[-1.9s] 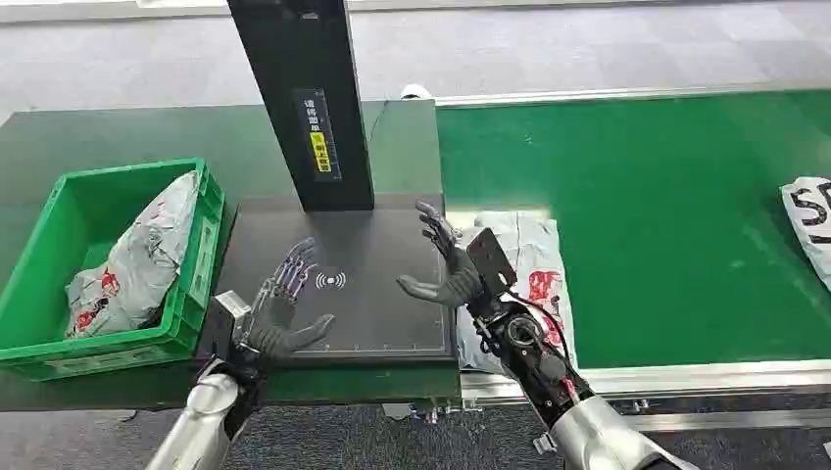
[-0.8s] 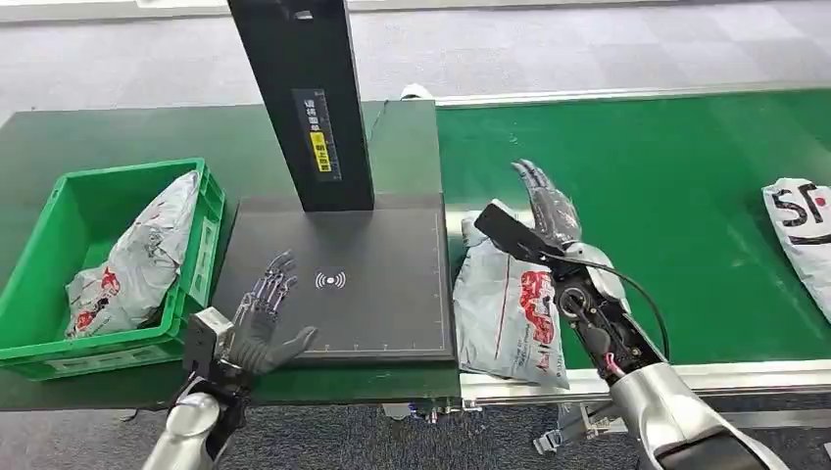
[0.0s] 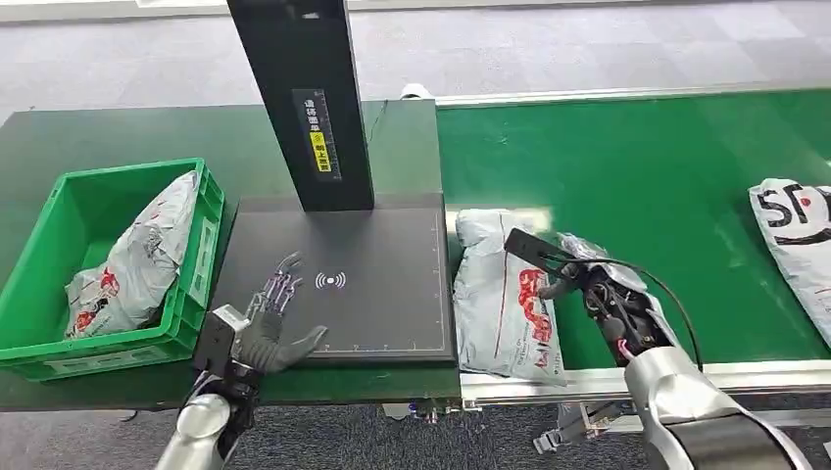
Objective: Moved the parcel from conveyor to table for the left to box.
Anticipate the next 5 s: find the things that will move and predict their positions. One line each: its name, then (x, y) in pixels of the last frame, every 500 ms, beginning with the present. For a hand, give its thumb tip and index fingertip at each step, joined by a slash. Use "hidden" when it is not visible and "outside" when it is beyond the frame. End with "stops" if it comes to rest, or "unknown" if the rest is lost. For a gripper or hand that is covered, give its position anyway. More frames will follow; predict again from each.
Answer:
white parcel with red print: (508, 296) (501, 296) (495, 296) (496, 296) (489, 283) (477, 229) (473, 188) (424, 242) (390, 287) (375, 293) (377, 293)
white parcel with black SF logo: (829, 267) (829, 269) (829, 269) (826, 270) (819, 270) (810, 271) (800, 271) (791, 272) (782, 273) (774, 274) (765, 274)
left robot hand: (326, 328)/(300, 253) (331, 322)/(305, 247) (331, 323)/(304, 249) (329, 329)/(302, 254) (314, 343)/(284, 267) (292, 356)/(258, 280) (278, 351)/(238, 276) (251, 323)/(197, 257) (243, 305)/(185, 241) (251, 302)/(196, 238) (257, 305)/(204, 238)
right robot hand: (535, 297)/(548, 238) (523, 308)/(526, 257) (505, 317)/(512, 269) (504, 305)/(509, 266) (489, 277)/(501, 237) (473, 220)/(496, 161) (482, 186)/(508, 138) (434, 234)/(450, 180) (403, 282)/(407, 234) (390, 292)/(379, 230) (391, 286)/(384, 219)

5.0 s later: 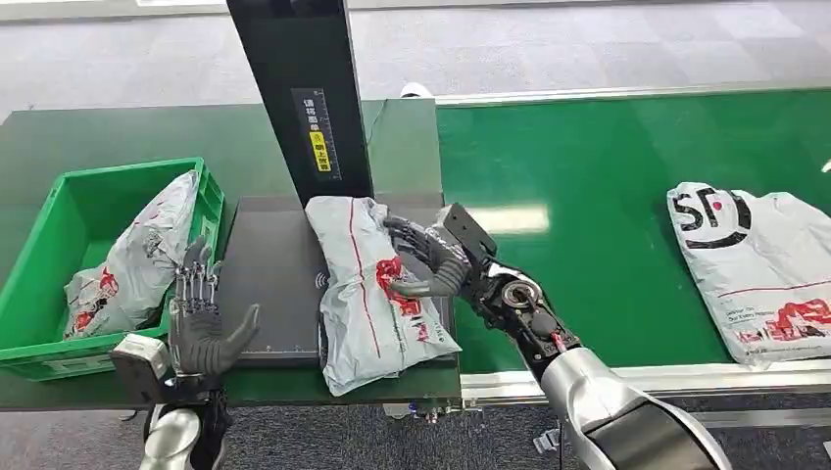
white parcel with red print: (377, 293) (377, 293) (376, 291) (376, 289) (372, 287) (353, 287) (320, 283) (282, 275) (189, 239) (98, 226) (92, 241)
white parcel with black SF logo: (765, 274) (756, 275) (747, 276) (738, 276) (729, 277) (720, 277) (713, 277) (705, 277) (697, 277) (689, 278) (681, 278)
left robot hand: (257, 305)/(204, 238) (332, 344)/(295, 261) (341, 340)/(313, 274) (350, 337)/(331, 287) (356, 332)/(343, 298) (344, 321)/(327, 299) (312, 307)/(294, 290) (277, 298)/(255, 283) (169, 285)/(137, 268) (39, 270)/(12, 258) (49, 248)/(27, 239)
right robot hand: (391, 286)/(384, 219) (404, 247)/(418, 174) (409, 242)/(426, 168) (415, 237)/(435, 163) (419, 234)/(441, 159) (420, 236)/(442, 161) (424, 238)/(447, 162) (425, 238)/(448, 161) (427, 232)/(450, 156) (431, 234)/(455, 158) (436, 239)/(462, 166)

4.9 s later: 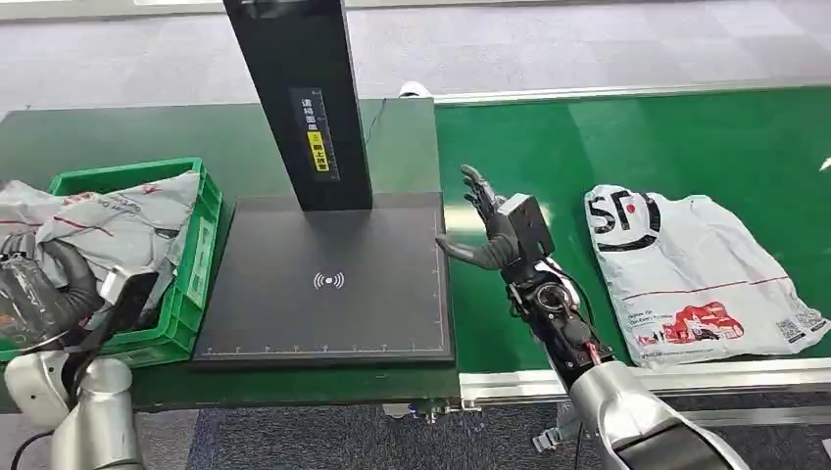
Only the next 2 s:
white parcel with red print: (93, 239) (87, 247) (81, 255) (75, 264) (75, 264)
white parcel with black SF logo: (683, 278) (675, 278) (667, 278) (660, 278) (652, 279)
left robot hand: (49, 245)/(29, 234) (47, 257)/(22, 258) (45, 270)/(15, 283) (43, 282)/(8, 308) (23, 284)/(3, 316)
right robot hand: (436, 239)/(462, 166) (435, 241)/(461, 167) (435, 242)/(459, 169) (434, 244)/(457, 170) (422, 234)/(447, 158)

